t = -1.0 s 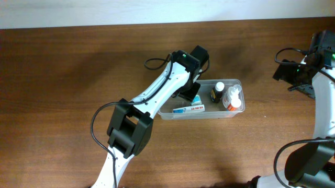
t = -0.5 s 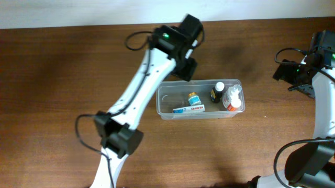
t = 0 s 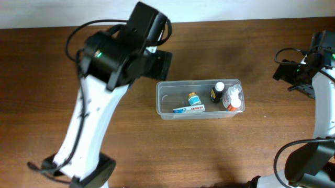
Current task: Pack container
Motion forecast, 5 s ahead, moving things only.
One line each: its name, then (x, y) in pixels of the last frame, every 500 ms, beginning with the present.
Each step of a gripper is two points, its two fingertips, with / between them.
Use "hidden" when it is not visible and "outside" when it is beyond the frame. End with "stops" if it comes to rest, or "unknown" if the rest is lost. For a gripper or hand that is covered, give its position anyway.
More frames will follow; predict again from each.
robot's left gripper: (137, 59)/(164, 66) (121, 88)/(156, 99) (120, 90)/(154, 101) (130, 89)/(157, 105) (92, 107)/(121, 113) (89, 115)/(118, 123) (87, 117)/(117, 122) stops

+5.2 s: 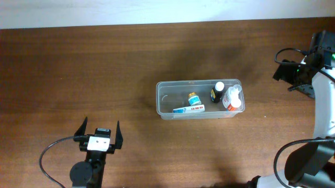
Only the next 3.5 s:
robot's right gripper: (278, 77)/(303, 90) (256, 95)/(284, 104) (247, 97)/(275, 103) (235, 113)/(261, 114) (237, 113)/(263, 113) stops

